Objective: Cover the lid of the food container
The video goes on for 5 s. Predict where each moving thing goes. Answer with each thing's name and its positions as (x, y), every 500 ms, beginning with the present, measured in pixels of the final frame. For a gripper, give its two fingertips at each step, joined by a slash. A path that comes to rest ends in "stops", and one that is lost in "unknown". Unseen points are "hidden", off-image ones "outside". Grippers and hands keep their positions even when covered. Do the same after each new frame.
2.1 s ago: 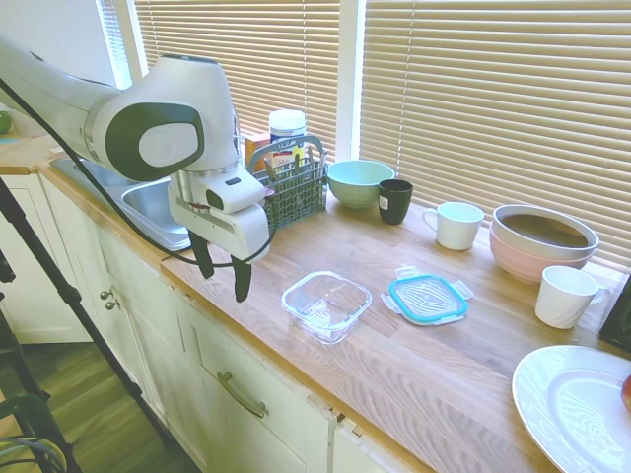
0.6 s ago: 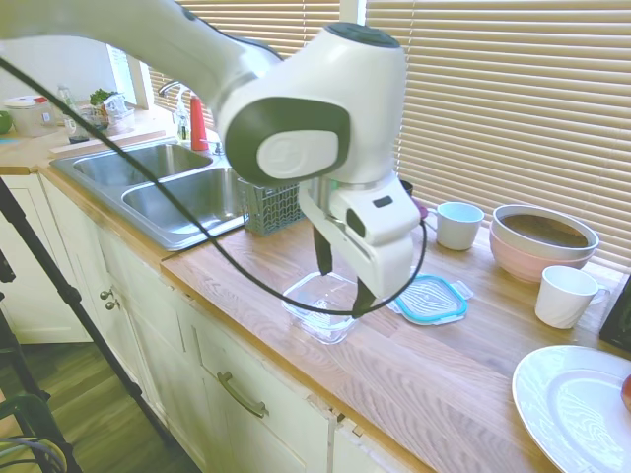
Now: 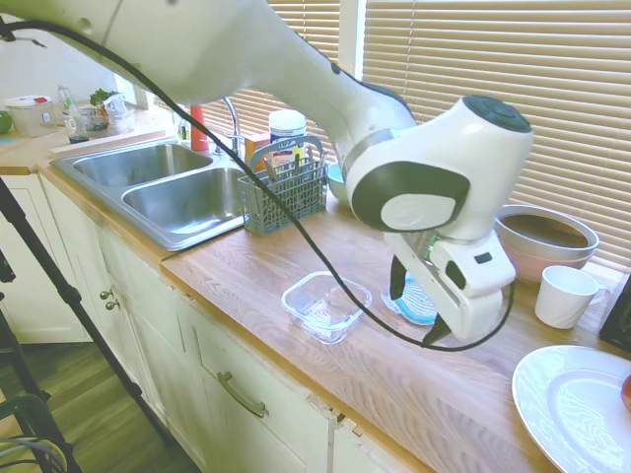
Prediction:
clear lid with blue rim: (427, 299) (427, 299) (427, 299) (426, 297) (423, 293) (419, 286) (416, 282) (415, 281) (426, 282) (435, 303) (407, 294)
gripper: (425, 337)/(398, 296) (449, 338)/(423, 298) (449, 334)/(424, 295) (447, 322)/(423, 285) (449, 319)/(425, 283) (443, 312)/(426, 286) (436, 307)/(425, 290) (431, 297)/(431, 297) (446, 280)/(446, 280) (445, 270)/(445, 270) (397, 247)/(397, 247)

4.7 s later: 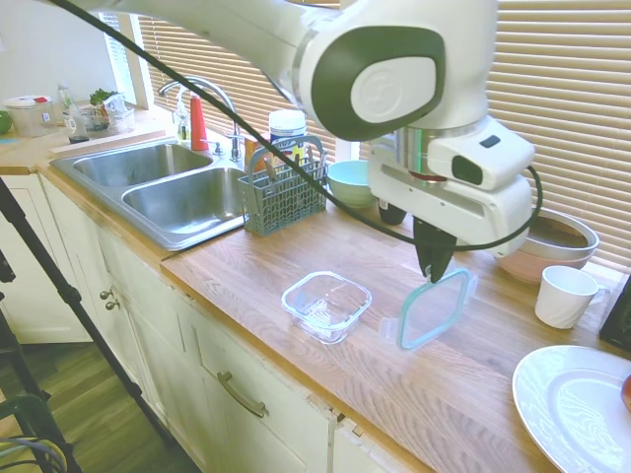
clear lid with blue rim: (434, 309) (394, 286) (360, 268) (362, 279) (373, 277) (364, 283) (352, 280) (349, 283) (348, 289) (351, 294) (360, 298)
clear glass food container: (326, 306) (326, 306) (326, 306) (326, 306) (326, 306) (326, 306) (326, 306) (332, 307) (341, 309) (349, 310) (359, 310)
gripper: (434, 271)/(434, 271) (379, 230)/(379, 230) (358, 225)/(358, 225) (364, 239)/(364, 239) (373, 232)/(373, 232) (363, 241)/(363, 241) (346, 235)/(346, 235) (323, 244)/(323, 244) (306, 254)/(306, 254) (316, 268)/(316, 268) (323, 273)/(323, 273)

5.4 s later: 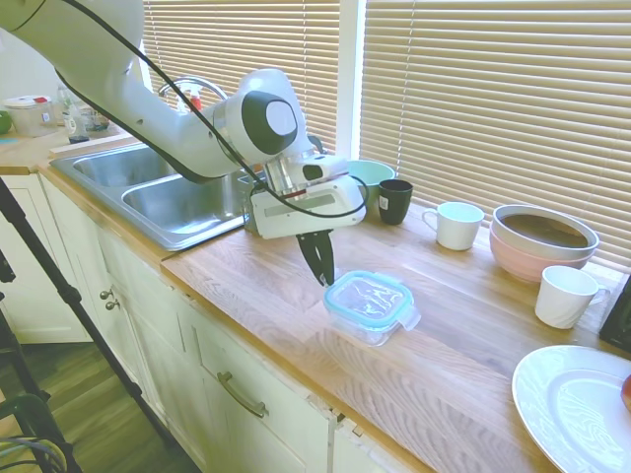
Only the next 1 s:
gripper: (331, 275)/(331, 275) (330, 276)/(330, 276) (335, 260)/(320, 258)

